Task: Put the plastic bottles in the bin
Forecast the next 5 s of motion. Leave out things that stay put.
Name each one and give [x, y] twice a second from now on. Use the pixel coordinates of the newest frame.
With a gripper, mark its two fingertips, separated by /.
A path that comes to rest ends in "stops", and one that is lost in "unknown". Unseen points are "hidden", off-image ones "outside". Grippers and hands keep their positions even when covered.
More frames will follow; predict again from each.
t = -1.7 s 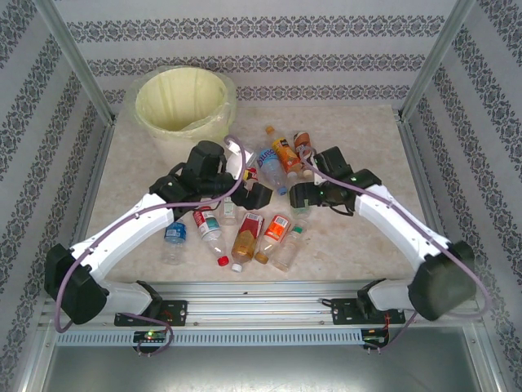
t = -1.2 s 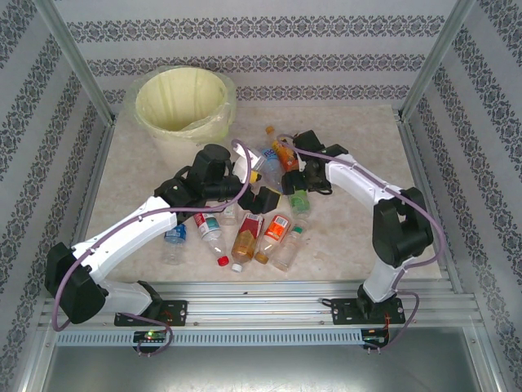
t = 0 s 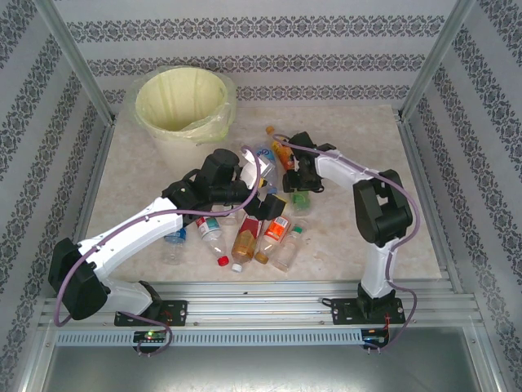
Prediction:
clear bottle with green label: [300, 194] [304, 177] [291, 178] [284, 179] [284, 177] [282, 172] [270, 149] [231, 104] [199, 81] hidden hidden
robot's left gripper: [268, 184]/[286, 203] [267, 183]/[287, 200] [272, 189]/[292, 201] [278, 194]/[290, 201] [278, 193]/[288, 199] [275, 191]/[286, 196] [264, 171]/[277, 179] [223, 122]/[240, 131] [182, 100]/[200, 104] [181, 113]/[201, 115] [171, 108]/[203, 108]
robot's right gripper: [290, 189]/[305, 188] [296, 168]/[311, 171] [283, 166]/[295, 171] [277, 168]/[289, 173] [276, 167]/[292, 175] [292, 179]/[308, 186] [301, 195]/[318, 193] [307, 191]/[328, 188] [309, 193]/[330, 192] [308, 196]/[331, 197] [303, 207]/[325, 211]

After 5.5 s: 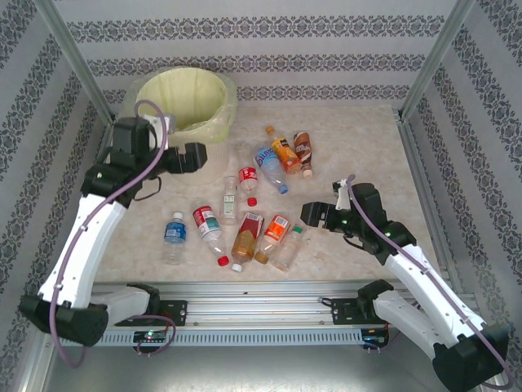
clear bottle with green neck band: [290, 247] [290, 247] [290, 247] [291, 243] [292, 237] [293, 230] [292, 220] [291, 209] [290, 206] [288, 196] [263, 144]
robot's left gripper: [174, 150]/[203, 150] [212, 180]/[234, 189] [247, 182]/[266, 195] [254, 175]/[271, 191] [258, 180]/[274, 196] [264, 185]/[279, 199] [277, 203]/[287, 214] [286, 209]/[291, 217] [287, 211]/[291, 216] [283, 206]/[288, 211] [260, 156]/[272, 164]
robot's right gripper: [302, 211]/[323, 215] [304, 222]/[321, 229] [299, 220]/[313, 228] [296, 221]/[308, 230] [295, 223]/[304, 229] [302, 199]/[310, 204] [299, 180]/[306, 183] [299, 177]/[305, 180] [298, 176]/[306, 180] [302, 184]/[316, 188] [309, 191]/[323, 189]

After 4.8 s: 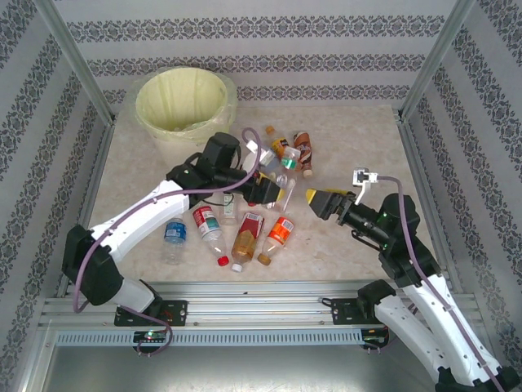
clear bottle with green neck band: [284, 180] [238, 101] [184, 73] [185, 88] [187, 110] hidden hidden hidden hidden hidden hidden
robot's left gripper: [275, 186]/[283, 193] [230, 116]/[246, 123] [173, 84]/[189, 84] [175, 99]/[189, 99] [180, 114]/[196, 113] [179, 115]/[206, 112] [172, 90]/[203, 88] [228, 143]/[250, 156] [248, 174]/[265, 192] [251, 173]/[268, 194] [253, 175]/[270, 196]
robot's right gripper: [307, 191]/[321, 192] [308, 193]/[323, 191] [308, 196]/[324, 195] [309, 199]/[326, 200] [310, 201]/[327, 201] [309, 201]/[326, 202] [308, 201]/[326, 206] [313, 206]/[333, 217] [300, 214]/[323, 227] [285, 216]/[307, 230] [275, 217]/[294, 231]

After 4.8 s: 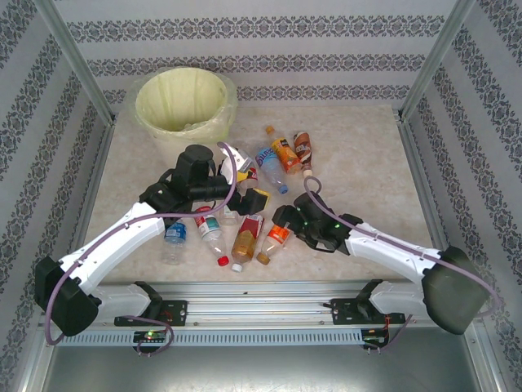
clear bottle with orange label and gold cap: [277, 238] [277, 238] [276, 235] [296, 219] [303, 209] [297, 204] [290, 199] [285, 186] [263, 144] [236, 115] [213, 105]
robot's left gripper: [253, 175]/[270, 196] [254, 175]/[270, 197] [252, 174]/[270, 196] [257, 177]/[276, 195] [269, 189]/[285, 201] [283, 201]/[295, 210] [289, 202]/[295, 206] [284, 198]/[291, 204] [257, 148]/[270, 157] [209, 91]/[227, 97] [180, 92]/[198, 95]
robot's right gripper: [278, 218]/[299, 231] [274, 219]/[291, 231] [278, 218]/[288, 226] [304, 198]/[314, 205] [308, 190]/[317, 195] [294, 181]/[303, 185] [292, 178]/[303, 183] [303, 184]/[321, 188] [326, 195]/[348, 184] [334, 197]/[359, 179] [335, 198]/[361, 182]

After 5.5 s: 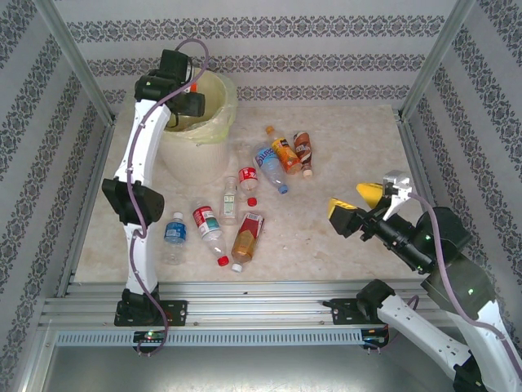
water bottle with blue label and white cap: [174, 238] [174, 238] [174, 238] [174, 238] [174, 238] [176, 238] [177, 233] [177, 218] [174, 179] [173, 126] [183, 81]
robot's left gripper: [175, 105]/[196, 107] [167, 102]/[199, 104] [149, 122]/[183, 122] [146, 194]/[178, 191] [156, 237]/[185, 230] [163, 241]/[187, 235] [170, 244]/[189, 240] [171, 235]/[188, 230] [163, 190]/[181, 186] [162, 130]/[181, 128] [170, 80]/[190, 81]
robot's right gripper: [330, 200]/[355, 187] [326, 202]/[350, 191] [323, 205]/[346, 194] [316, 204]/[338, 194] [313, 204]/[335, 194] [312, 205]/[335, 195] [315, 206]/[338, 197] [315, 210]/[336, 199] [314, 206]/[329, 189] [316, 205]/[330, 187] [319, 204]/[333, 185]

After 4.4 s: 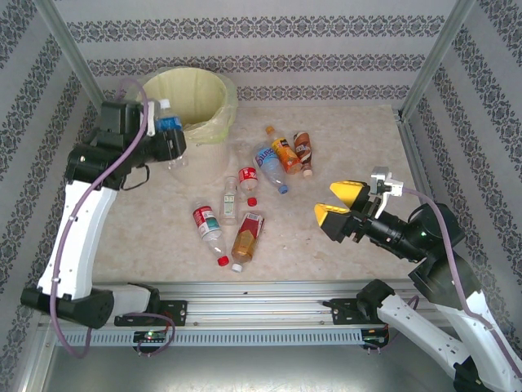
water bottle with blue label and white cap: [171, 135] [181, 90] [190, 83] [191, 97] hidden hidden hidden hidden hidden hidden hidden
water bottle with red cap and red-green label: [210, 231] [210, 231] [210, 231] [210, 231] [210, 231] [210, 231] [210, 231] [210, 231] [210, 231] [209, 227] [206, 215]
robot's left gripper: [161, 143]/[180, 141] [167, 86]/[187, 86] [179, 90]/[197, 91] [176, 103]/[202, 104] [167, 96]/[199, 95] [156, 160]/[189, 153] [174, 219]/[201, 206] [193, 228]/[216, 216] [198, 232]/[219, 221] [200, 231]/[217, 223] [197, 215]/[214, 209]
robot's right gripper: [315, 205]/[329, 187] [317, 204]/[331, 186] [321, 204]/[336, 186] [317, 202]/[333, 186] [317, 201]/[332, 186] [312, 203]/[328, 189] [296, 213]/[311, 201] [295, 215]/[311, 204] [294, 216]/[311, 205] [297, 216]/[314, 204] [302, 215]/[319, 203]

